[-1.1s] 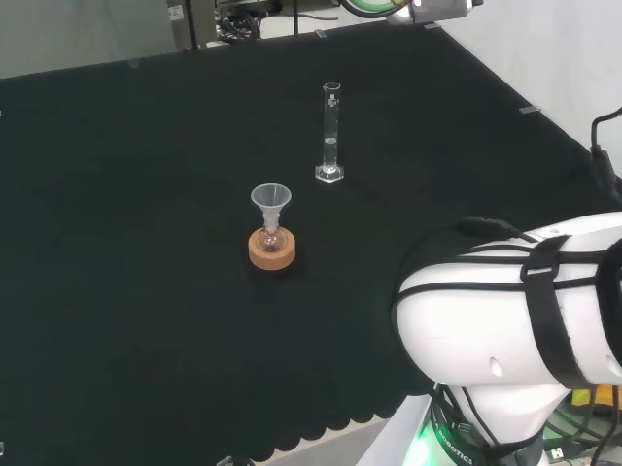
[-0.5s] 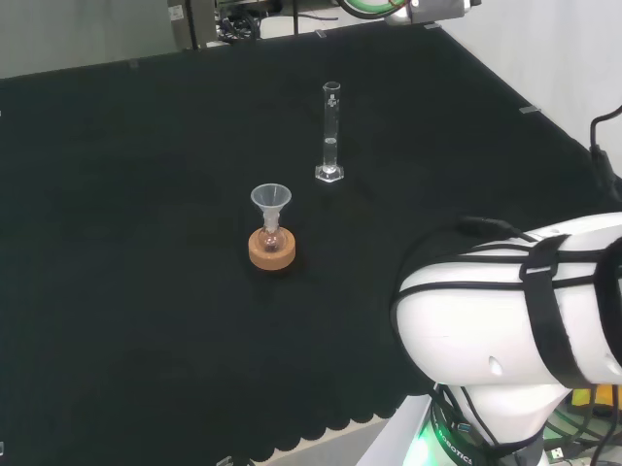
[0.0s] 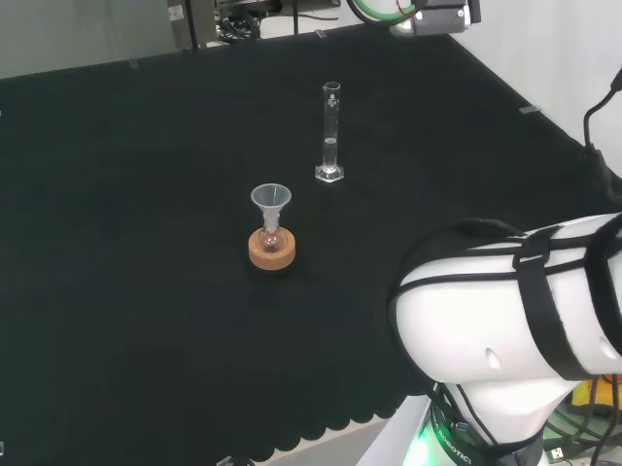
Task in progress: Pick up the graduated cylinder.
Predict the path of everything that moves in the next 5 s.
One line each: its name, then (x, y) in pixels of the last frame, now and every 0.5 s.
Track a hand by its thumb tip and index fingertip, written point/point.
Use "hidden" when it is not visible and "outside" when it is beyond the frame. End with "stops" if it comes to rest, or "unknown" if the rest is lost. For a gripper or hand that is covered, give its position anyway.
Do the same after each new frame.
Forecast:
robot hand: outside (330, 5)/(342, 0) (323, 23)/(337, 0) (326, 45)/(340, 14) (335, 49)/(349, 18) (340, 63)/(352, 32) (342, 86)/(351, 55) (342, 106)/(347, 73) (339, 119)/(341, 83) (337, 133)/(335, 93) (332, 138)/(328, 98)

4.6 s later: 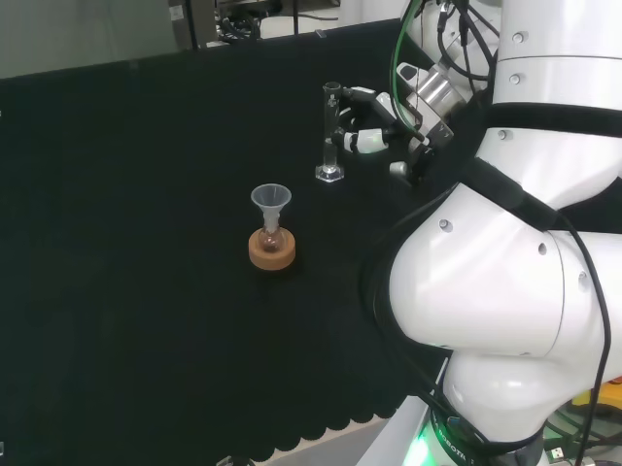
glass graduated cylinder: (330, 133) (330, 133) (330, 133) (330, 133) (330, 133) (330, 133) (330, 133) (331, 132) (333, 129) (337, 126) (342, 124)
robot hand: (336, 136)/(333, 95) (331, 139)/(327, 99) (325, 141)/(321, 103) (324, 140)/(319, 107) (324, 137)/(318, 109) (323, 135)/(317, 108) (322, 134)/(317, 110) (323, 134)/(319, 116) (321, 130)/(320, 118) (324, 128)/(323, 115) (330, 127)/(328, 112)

